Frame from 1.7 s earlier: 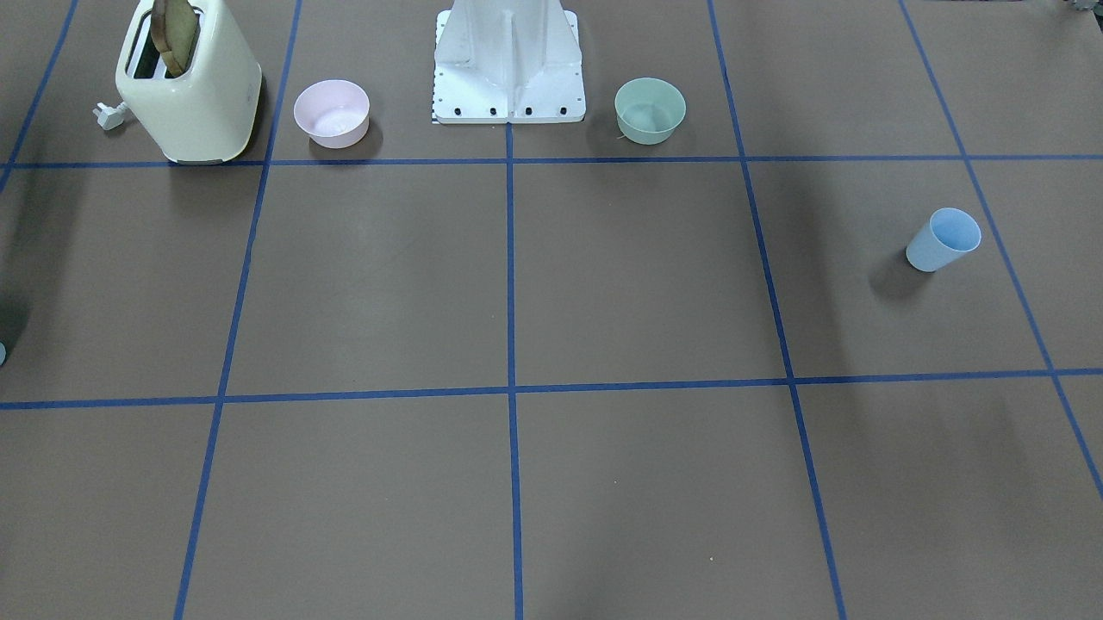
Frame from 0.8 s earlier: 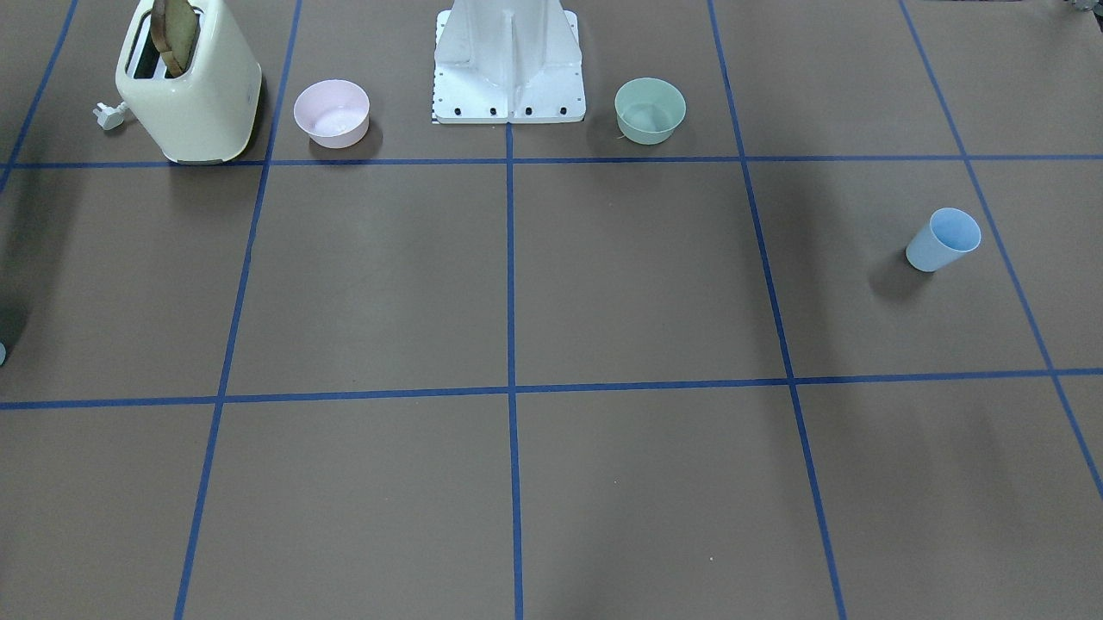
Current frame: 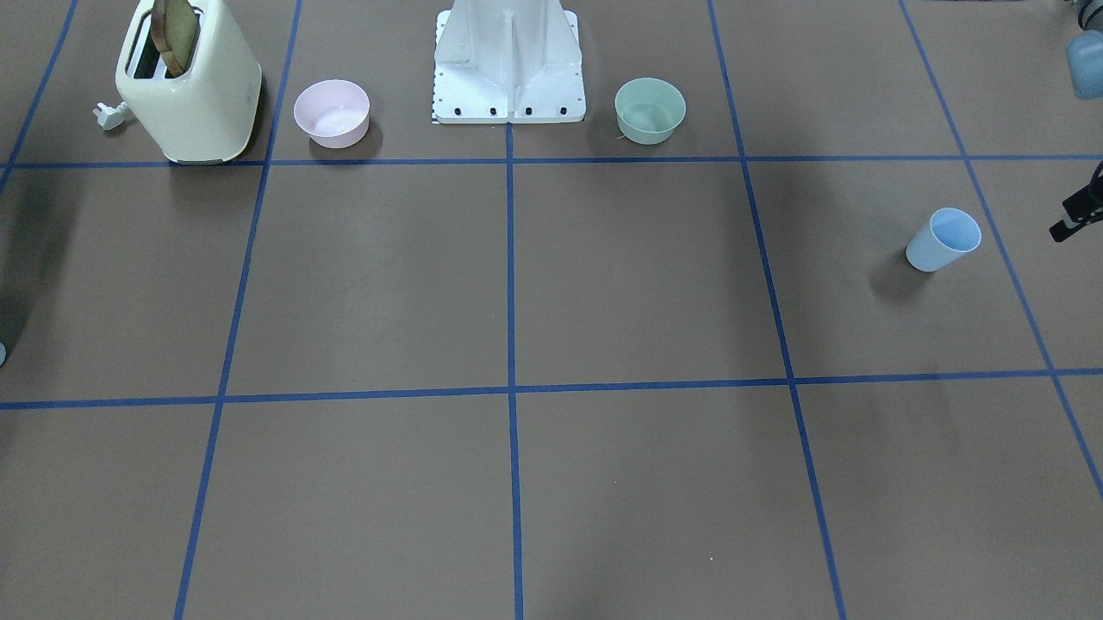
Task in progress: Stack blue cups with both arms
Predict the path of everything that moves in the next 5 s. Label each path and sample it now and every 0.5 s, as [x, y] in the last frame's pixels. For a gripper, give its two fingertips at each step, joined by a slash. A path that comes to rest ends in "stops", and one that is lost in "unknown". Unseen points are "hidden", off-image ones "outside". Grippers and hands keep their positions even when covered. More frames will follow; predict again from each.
light blue cup: [943, 239] [943, 239] [943, 239] [943, 239] [943, 239] [935, 233] [921, 222] [893, 216] [833, 224] [773, 233] [705, 239]
robot's left gripper: outside/[1055, 238] [1059, 222]/[1006, 219] [1045, 224]/[991, 222] [1027, 228]/[976, 226] [1008, 234]/[961, 231] [982, 244]/[945, 240] [942, 232]/[939, 231] [929, 211]/[927, 211] [892, 225]/[891, 225] [807, 232]/[805, 232] [717, 239]/[715, 239]

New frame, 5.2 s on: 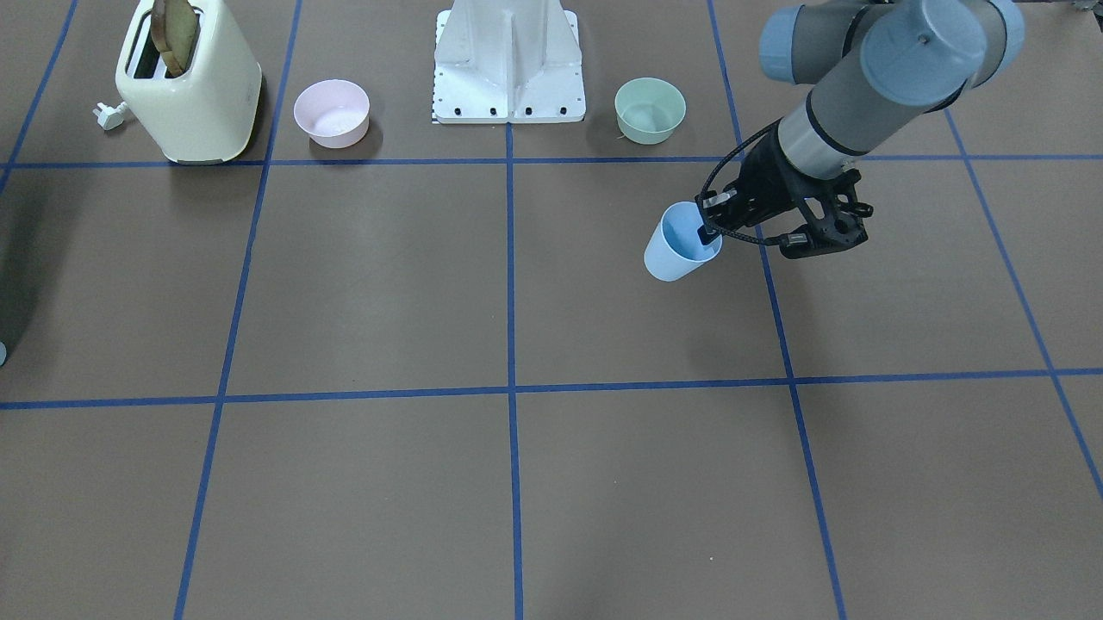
light blue cup: [683, 241] [627, 250] [571, 260] [526, 269] [517, 276] stops
light blue cup: [0, 351] [0, 348] [0, 344] [26, 331] [145, 286] [265, 250] [372, 231] [459, 222] [491, 229] [504, 240] [517, 251]
robot's left gripper: [704, 239]/[702, 239] [645, 241]/[643, 241] [588, 251]/[586, 251] [549, 262]/[547, 262] [540, 273]/[538, 273] [539, 273]/[533, 273] [563, 266]/[517, 267] [642, 262]/[594, 259] [723, 267]/[669, 260] [736, 267]/[681, 260] [737, 267]/[683, 260]
robot's right gripper: outside outside outside outside [87, 296]/[85, 297] [240, 259]/[237, 260] [349, 233]/[347, 233] [432, 225]/[430, 225] [473, 240]/[471, 241] [479, 255]/[477, 255] [491, 258]/[489, 259]

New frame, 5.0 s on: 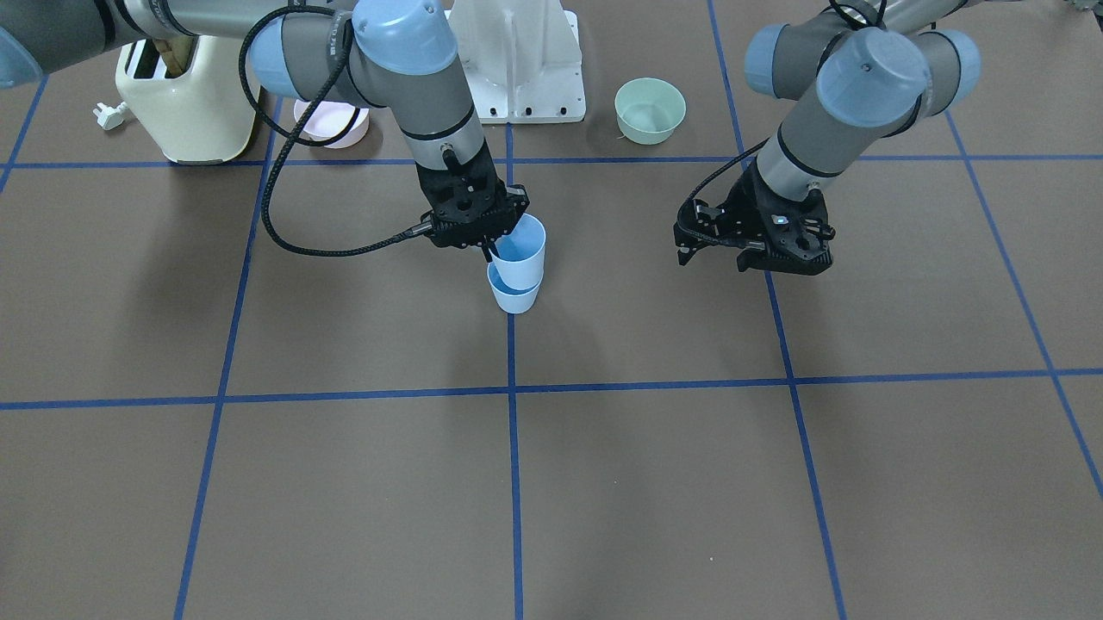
robot's left gripper: [737, 267]/[683, 260] [738, 266]/[684, 260] [738, 267]/[684, 260] [738, 267]/[684, 260] [743, 269]/[689, 263] [784, 277]/[728, 270] [869, 287]/[806, 276] [1008, 291]/[936, 278] outside/[1044, 286] outside/[1101, 287] outside
robot's right gripper: [492, 258]/[490, 259] [495, 256]/[493, 256] [486, 260]/[484, 261] [486, 261]/[484, 261] [502, 253]/[471, 263] [498, 264]/[430, 284] [410, 317]/[332, 331] [201, 364]/[113, 380] [7, 353]/outside outside outside

